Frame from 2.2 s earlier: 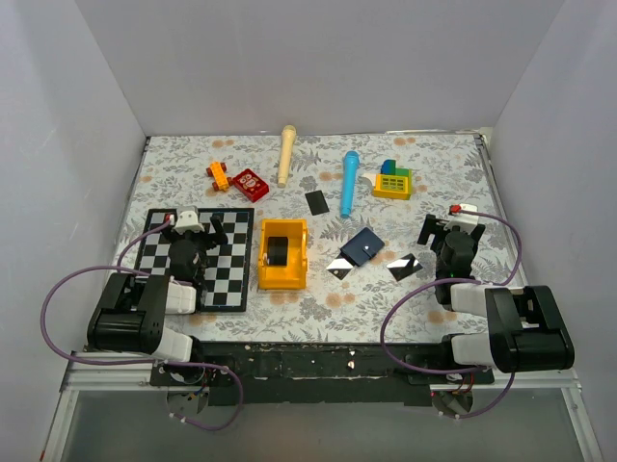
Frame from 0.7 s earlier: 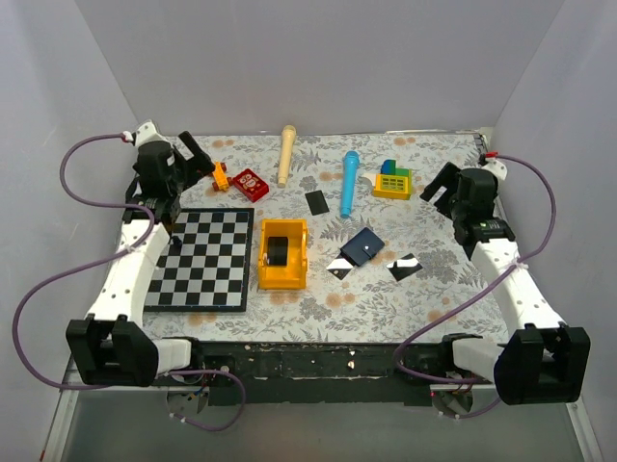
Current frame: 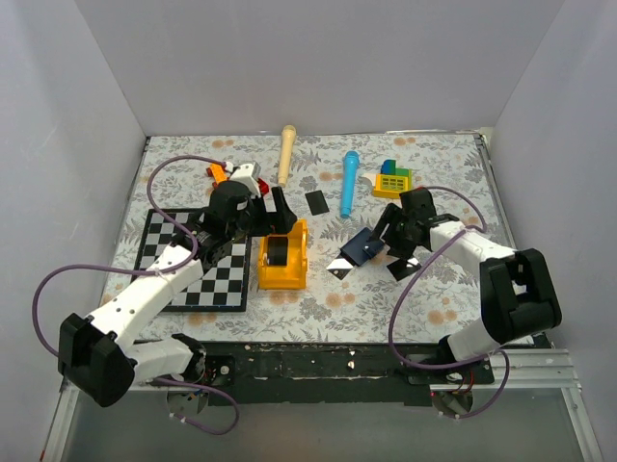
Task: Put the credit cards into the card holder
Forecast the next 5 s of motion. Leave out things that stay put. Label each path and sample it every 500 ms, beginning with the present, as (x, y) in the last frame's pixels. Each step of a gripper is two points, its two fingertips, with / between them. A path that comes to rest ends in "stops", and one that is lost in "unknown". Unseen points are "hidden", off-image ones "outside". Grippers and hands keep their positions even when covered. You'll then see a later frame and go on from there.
dark blue card holder: (362, 246) (360, 247) (360, 244) (355, 238) (339, 233) (336, 231) (333, 225) (330, 217) (334, 229) (339, 230) (341, 232)
robot's left gripper: (264, 218)/(296, 216) (283, 218)/(313, 218) (289, 217)/(318, 218) (299, 226)/(325, 228) (313, 223)/(329, 233) (323, 227)/(331, 236) (331, 236)/(332, 237) (327, 220)/(330, 221) (330, 232)/(333, 233) (335, 233)/(338, 234) (338, 236)/(340, 237)
robot's right gripper: (369, 239)/(388, 251) (374, 243)/(383, 250) (378, 243)/(378, 243) (366, 224)/(366, 224) (353, 216)/(353, 216) (351, 212)/(351, 212) (352, 214)/(352, 214) (355, 224)/(367, 223) (346, 229)/(359, 228) (342, 231)/(356, 231) (342, 231)/(352, 232)

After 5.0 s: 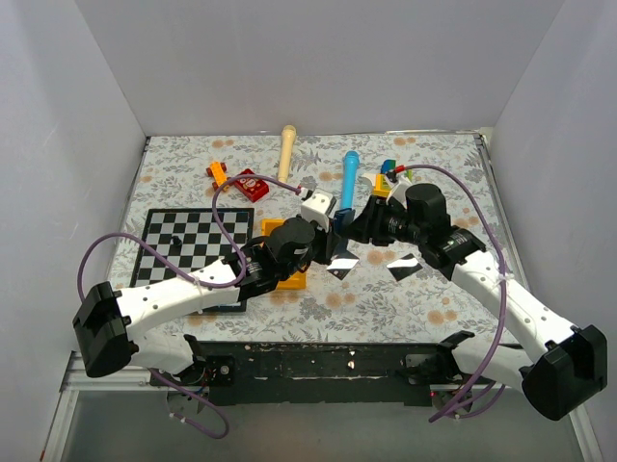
dark blue card holder: (341, 232) (336, 230) (334, 226) (337, 232) (341, 235) (342, 236) (340, 241) (341, 250) (365, 250) (375, 252) (372, 257)
robot's left gripper: (338, 236)/(340, 237) (334, 235)/(337, 236) (328, 229)/(331, 230) (332, 235)/(335, 236) (337, 239)/(340, 240) (337, 239)/(340, 240) (331, 238)/(339, 242) (303, 228)/(326, 232) (303, 231)/(326, 235) stops
robot's right gripper: (342, 231)/(352, 232) (356, 236)/(356, 236) (369, 234)/(380, 237) (356, 230)/(369, 231) (351, 230)/(362, 231) (349, 236)/(357, 237) (353, 237)/(353, 237) (354, 241)/(354, 241) (372, 238)/(372, 238) (372, 260)/(372, 260) (353, 268)/(353, 268)

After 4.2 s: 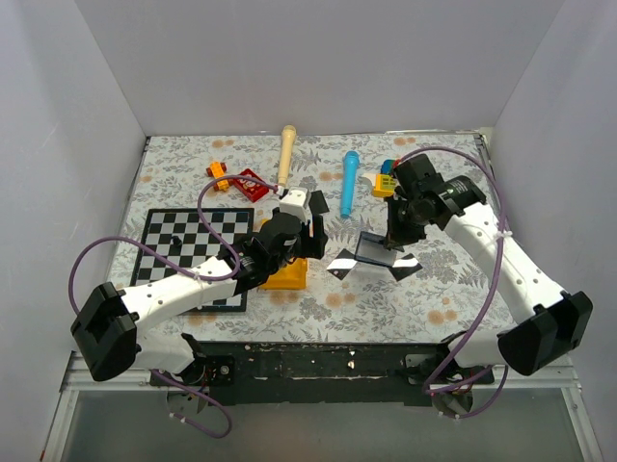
dark blue card holder: (376, 249) (373, 254) (371, 260) (363, 262) (348, 264) (334, 269) (339, 270) (345, 269) (349, 270) stops
black credit card with silver stripe: (342, 264) (349, 259) (355, 255) (359, 252) stops
robot's left gripper: (304, 232)/(326, 236) (305, 233)/(326, 238) (306, 233)/(327, 239) (310, 237)/(329, 243) (298, 236)/(317, 240) (298, 235)/(316, 239) (303, 240)/(320, 245) (312, 247)/(327, 251) (327, 257)/(341, 261) (327, 257)/(340, 261) (334, 259)/(340, 261)
robot's right gripper: (386, 245)/(386, 245) (356, 263)/(356, 263) (357, 264)/(357, 264) (369, 260)/(369, 260) (350, 255)/(350, 255) (345, 267)/(345, 267) (362, 276)/(362, 276) (377, 285)/(377, 285) stops

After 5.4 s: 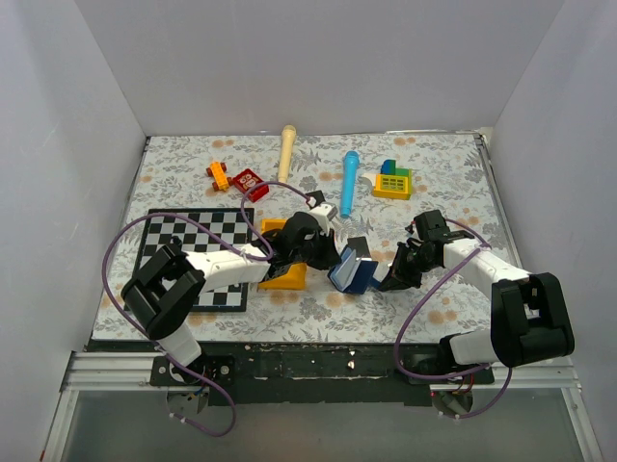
dark blue card holder: (353, 271) (355, 275) (358, 278) (358, 281) (355, 281) (353, 281) (356, 283) stops
robot's left gripper: (340, 260)/(341, 260) (342, 261)/(343, 261) (346, 263)/(348, 264) (350, 268)/(351, 269) (343, 263)/(345, 264) (342, 267)/(344, 268) (348, 270)/(350, 271) stops
robot's right gripper: (381, 287)/(381, 287) (383, 284)/(387, 286) (383, 267)/(387, 268) (377, 266)/(379, 268) (373, 263)/(376, 264) (367, 264)/(369, 265) (362, 263)/(365, 265) (356, 267)/(359, 270) (354, 268)/(356, 270) (355, 271)/(357, 273) (365, 275)/(369, 278)

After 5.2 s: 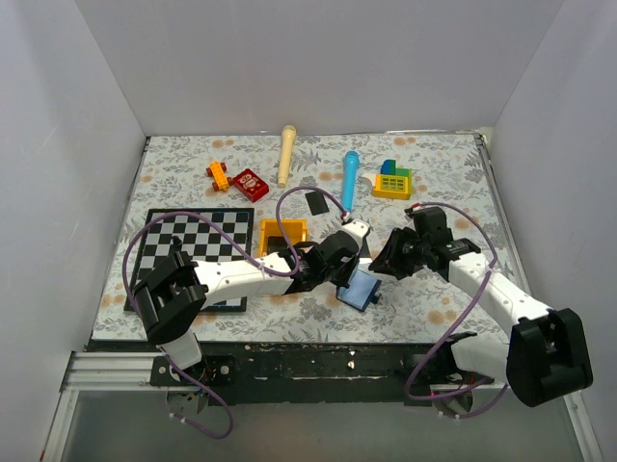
robot's right gripper: (370, 267)/(373, 268) (364, 261)/(367, 263) (360, 261)/(363, 263) (358, 262)/(360, 264) (357, 265)/(360, 266) (356, 267)/(359, 269) (356, 267)/(359, 269) (356, 262)/(360, 265) (358, 262)/(362, 264) (357, 264)/(360, 267) (357, 267)/(357, 267)

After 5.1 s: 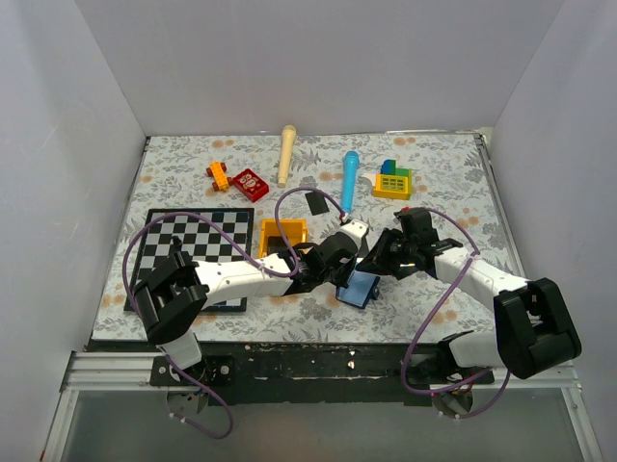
robot's right gripper: (357, 267)/(357, 267) (356, 266)/(357, 267) (356, 263)/(357, 264) (354, 263)/(355, 264) (353, 262)/(353, 262) (354, 263)/(354, 263) (357, 266)/(357, 266) (366, 273)/(366, 273) (377, 264)/(378, 264) (361, 269)/(361, 269) (356, 281)/(356, 281)

